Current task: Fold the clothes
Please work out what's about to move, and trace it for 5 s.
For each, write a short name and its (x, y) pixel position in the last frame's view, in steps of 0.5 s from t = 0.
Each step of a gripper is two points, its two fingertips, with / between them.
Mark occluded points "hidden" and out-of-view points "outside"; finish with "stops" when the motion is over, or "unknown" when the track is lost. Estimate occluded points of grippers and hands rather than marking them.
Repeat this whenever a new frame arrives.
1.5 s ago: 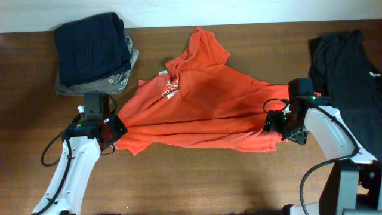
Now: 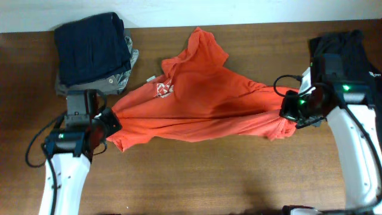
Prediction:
red T-shirt: (201, 100) (192, 105) (183, 110) (175, 115) (167, 119) (162, 123) (168, 120) (156, 102) (159, 103) (188, 100) (178, 95)
robot's left gripper: (107, 122)/(107, 122) (101, 123)/(101, 123) (86, 118)/(86, 118) (79, 117)/(79, 117) (59, 112)/(59, 112) (32, 119)/(32, 119) (12, 76)/(12, 76) outside outside (16, 55)/(16, 55) (16, 57)/(16, 57)
robot's right gripper: (285, 113)/(285, 113) (292, 110)/(292, 110) (309, 102)/(309, 102) (314, 103)/(314, 103) (322, 91)/(322, 91) (344, 92)/(344, 92) (356, 73)/(356, 73) (369, 74)/(369, 74) (378, 71)/(378, 71) outside (362, 53)/(362, 53)

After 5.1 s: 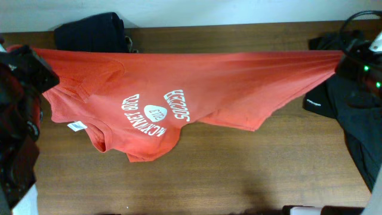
red T-shirt: (174, 94) (178, 97) (182, 101) (180, 106) (175, 110) (175, 110) (175, 110) (175, 110) (177, 109) (178, 107) (180, 101)
robot's left gripper: (18, 55)/(18, 55) (53, 50)/(53, 50) (86, 58)/(86, 58) (102, 66)/(102, 66) (114, 64)/(114, 64) (114, 66)/(114, 66) (114, 66)/(114, 66) (114, 67)/(114, 67) (114, 67)/(114, 67) (113, 67)/(113, 67) (96, 51)/(96, 51)
robot's right gripper: (352, 55)/(353, 55) (320, 55)/(320, 55) (298, 61)/(298, 62) (283, 72)/(286, 73) (276, 76)/(291, 79) (272, 98)/(281, 99) (268, 98)/(277, 100) (266, 99)/(274, 101) (268, 102)/(269, 102) (273, 96)/(273, 96) (306, 68)/(306, 68)

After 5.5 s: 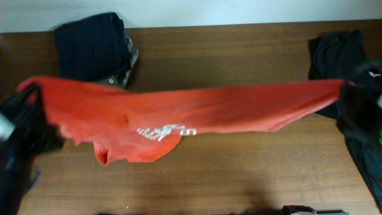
red T-shirt: (164, 114) (181, 152) (203, 99) (202, 13) (192, 61) (202, 81) (205, 87) (204, 88) (203, 88) stops
folded navy garment: (93, 49) (93, 49) hidden (93, 49) (93, 49) (93, 49) (93, 49) (93, 49) (93, 49) (91, 50) (85, 50)
folded grey trousers: (96, 66) (96, 66) (96, 66) (96, 66) (96, 66) (96, 66) (96, 66) (96, 66) (96, 66) (95, 66) (88, 67)
robot's left gripper: (32, 91)/(32, 91) (13, 93)/(13, 93) outside outside (123, 64)/(123, 64) (135, 104)/(135, 104) (135, 106)/(147, 105) (133, 92)/(153, 91) (132, 56)/(132, 56) (132, 46)/(132, 46) (119, 53)/(119, 53)
robot's right gripper: (344, 89)/(344, 89) (362, 93)/(362, 93) (315, 17)/(315, 17) (343, 2)/(343, 2) (307, 67)/(307, 67) (298, 94)/(304, 96) (293, 94)/(315, 100) (291, 88)/(315, 95) (293, 88)/(313, 94) stops

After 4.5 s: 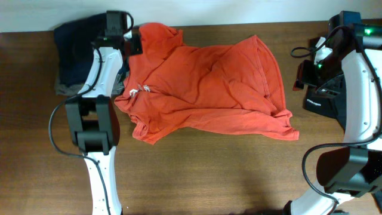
red T-shirt: (203, 88) (200, 88) (198, 88) (192, 88) stops
folded navy garment: (91, 50) (85, 50) (78, 51) (70, 51) stops
folded grey trousers: (95, 66) (88, 67) (81, 67) (73, 68) stops
robot's left gripper: (132, 46)/(132, 46) (119, 53)/(119, 53) (114, 57)/(114, 57) (105, 57)/(105, 57) (98, 50)/(104, 49) (87, 54)/(114, 44) (68, 64)/(104, 53) (105, 130)/(130, 121) (120, 133)/(138, 126) (133, 135)/(147, 132) (140, 134)/(143, 133)
robot's right gripper: (294, 89)/(312, 94) (294, 89)/(312, 94) (294, 89)/(311, 94) (294, 89)/(312, 94) (289, 87)/(317, 95) (287, 88)/(319, 98) (291, 93)/(323, 103) (280, 106)/(310, 116) (274, 113)/(299, 122) (273, 110)/(297, 120) (277, 112)/(293, 119)

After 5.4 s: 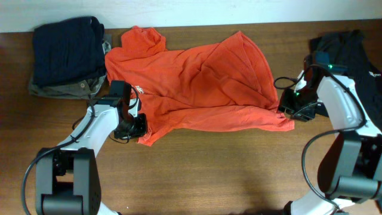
red T-shirt: (190, 88) (190, 88) (190, 88) (190, 88) (190, 88) (190, 88) (190, 91) (202, 103) (209, 110) (211, 119) (211, 119)
robot's left gripper: (140, 134)/(143, 133) (139, 134)/(143, 134) (139, 134)/(143, 134) (139, 135)/(143, 134) (139, 135)/(143, 134) (140, 143)/(140, 143) (135, 153)/(135, 153) (127, 167)/(127, 167) (124, 168)/(124, 168) (114, 172)/(135, 165) (122, 142)/(139, 136)
robot's right gripper: (278, 112)/(291, 118) (284, 121)/(297, 128) (287, 125)/(299, 133) (286, 121)/(294, 127) (286, 124)/(292, 128) (290, 129)/(290, 129) (298, 136)/(298, 136) (315, 145)/(315, 145) (326, 152)/(326, 152) (322, 138)/(344, 166) (305, 92)/(324, 107)

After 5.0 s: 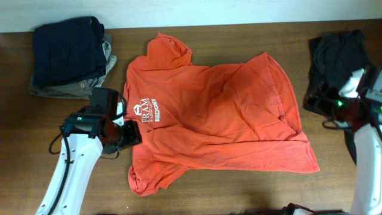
red T-shirt: (211, 119) (211, 119) (211, 119) (211, 119) (212, 118) (216, 116) (221, 112) stops
robot's left gripper: (122, 142)/(139, 136) (124, 134)/(141, 128) (124, 137)/(141, 131) (125, 138)/(141, 132) (125, 138)/(141, 132) (124, 137)/(142, 131) (126, 131)/(141, 125) (137, 132)/(151, 127) (147, 124)/(148, 124) (143, 127)/(154, 123) (137, 138)/(137, 138)
robot's right gripper: (305, 92)/(324, 107) (256, 73)/(278, 79) (254, 60)/(274, 62) (254, 61)/(271, 63) (265, 63)/(267, 63) (285, 56)/(285, 56) (290, 52)/(317, 53) (282, 34)/(313, 41) (269, 28)/(299, 36) (273, 23)/(305, 30) (264, 41)/(296, 47)

